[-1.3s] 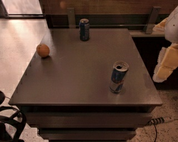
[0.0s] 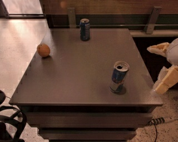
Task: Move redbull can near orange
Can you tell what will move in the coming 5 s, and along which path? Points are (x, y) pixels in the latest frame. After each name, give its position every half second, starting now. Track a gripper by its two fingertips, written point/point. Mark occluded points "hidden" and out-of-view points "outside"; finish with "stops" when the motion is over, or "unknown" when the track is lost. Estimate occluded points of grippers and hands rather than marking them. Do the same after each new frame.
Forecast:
blue and silver Red Bull can: (118, 77) (118, 77) (118, 77) (118, 77) (118, 77) (118, 77) (118, 77) (118, 78) (117, 78) (116, 74) (111, 61)
robot gripper: (153, 93)/(148, 49) (144, 94)/(140, 51) (135, 95)/(132, 52) (129, 95)/(127, 54) (126, 98)/(125, 57) (123, 95)/(122, 58) (115, 84)/(116, 60) (114, 79)/(114, 62) (113, 78)/(113, 64) (110, 73)/(111, 59) (105, 58)/(105, 46)

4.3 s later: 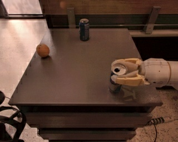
blue and silver Red Bull can: (117, 78) (112, 66) (102, 56) (89, 48) (76, 40) (70, 41) (65, 43) (61, 44) (60, 44) stops
robot gripper: (112, 78)/(113, 64) (107, 63)/(107, 50) (96, 52)/(96, 41) (82, 43)/(83, 34) (69, 34)/(70, 26) (63, 35)/(64, 28) (57, 37)/(58, 30) (53, 38)/(54, 31) (53, 38)/(53, 32) (52, 38)/(52, 32) (51, 39)/(52, 32)

